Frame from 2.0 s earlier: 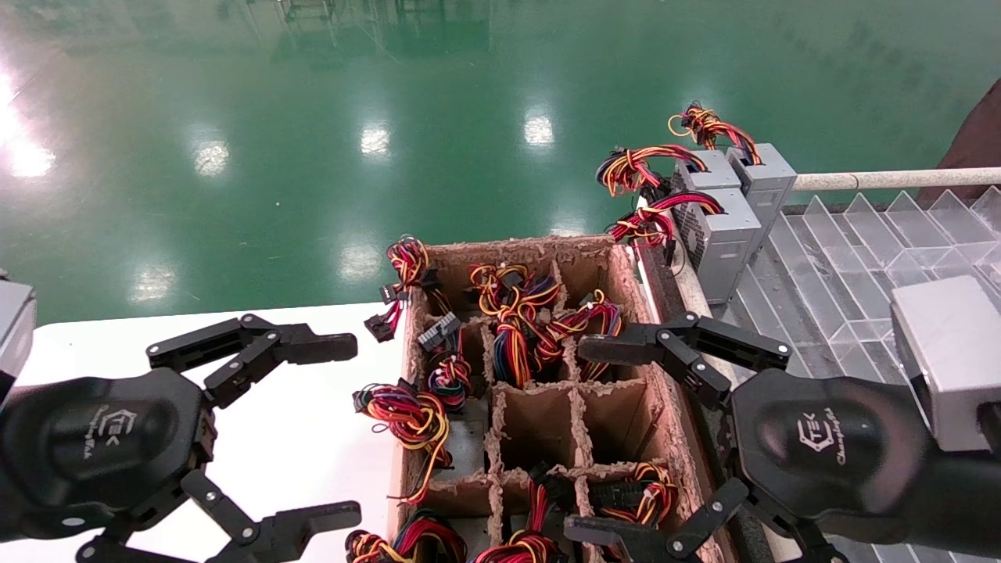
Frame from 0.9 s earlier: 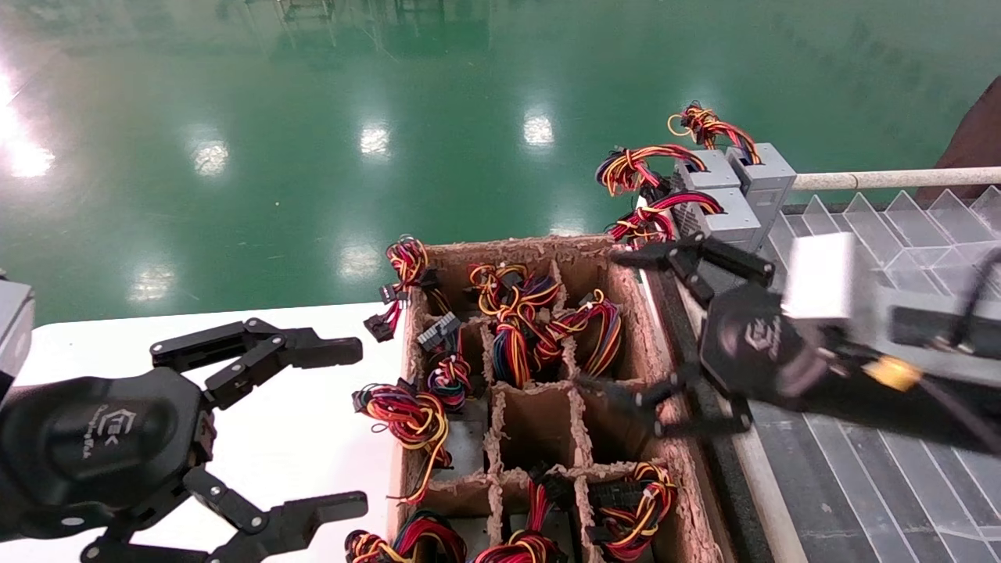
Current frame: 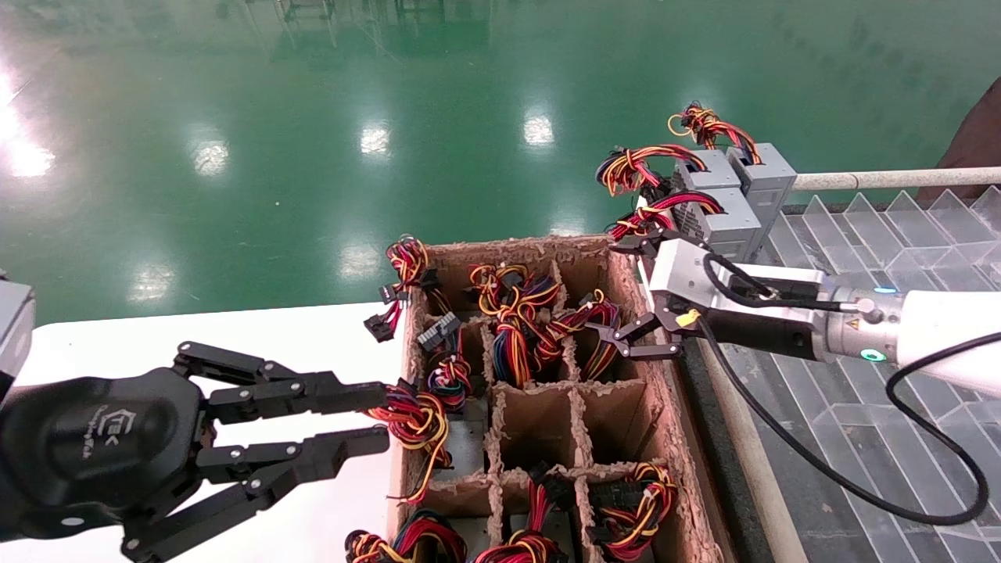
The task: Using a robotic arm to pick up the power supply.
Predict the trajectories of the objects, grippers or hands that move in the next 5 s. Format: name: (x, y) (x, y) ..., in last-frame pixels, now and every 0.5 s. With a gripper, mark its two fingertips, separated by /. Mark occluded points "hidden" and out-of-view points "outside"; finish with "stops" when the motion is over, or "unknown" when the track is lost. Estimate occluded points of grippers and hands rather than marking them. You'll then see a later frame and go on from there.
grey power supply with coloured cables: (597, 353) (597, 353) (597, 353) (601, 333) (605, 313) (618, 272) (646, 202) (683, 174) (731, 211) (780, 248) (773, 262)
robot's left gripper: (386, 450)/(384, 396) (388, 428)/(388, 415) stops
robot's right gripper: (605, 336)/(621, 275) (597, 335)/(607, 291) (599, 326)/(603, 308) (600, 305)/(602, 299) (607, 246)/(609, 239) (620, 141)/(621, 133) (672, 26)/(675, 16) outside (892, 66)/(897, 57) (882, 115)/(886, 107) (852, 138)/(856, 130)

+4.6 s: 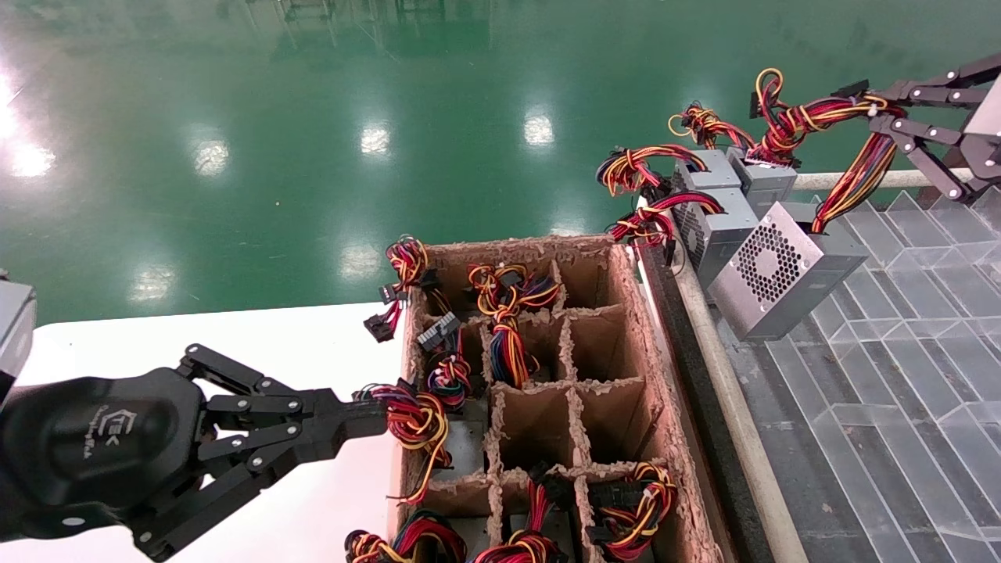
grey power supply with coloured cables: (790, 255) (769, 264) (748, 272) (744, 275) stops
robot's left gripper: (388, 426)/(388, 418) (388, 426)/(388, 418) (388, 426)/(388, 418) (388, 426)/(388, 418) (388, 426)/(388, 418) (388, 426)/(388, 418) (388, 426)/(388, 418) (388, 425)/(388, 417) (388, 425)/(388, 417) (388, 431)/(387, 412) (384, 459)/(381, 388)
robot's right gripper: (877, 120)/(881, 112) (843, 143)/(846, 136) (784, 171)/(787, 164) (754, 187)/(757, 181) (748, 189)/(753, 178) (737, 227)/(749, 195) (732, 177)/(768, 107) (748, 124)/(808, 30) (684, 212)/(730, 126) (636, 307)/(669, 218) (607, 416)/(627, 309)

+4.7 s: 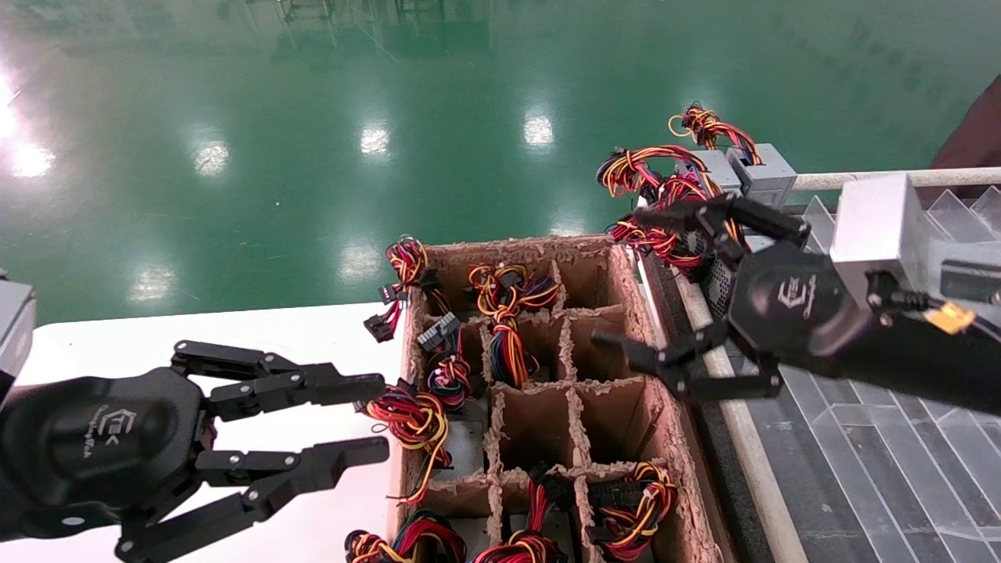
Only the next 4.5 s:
robot's left gripper: (387, 440)/(386, 404) (378, 476)/(375, 376) (363, 506)/(360, 356) (358, 515)/(356, 352) stops
robot's right gripper: (621, 347)/(650, 253) (603, 469)/(616, 347) (608, 555)/(607, 404) (607, 544)/(608, 397) (607, 539)/(608, 394) stops

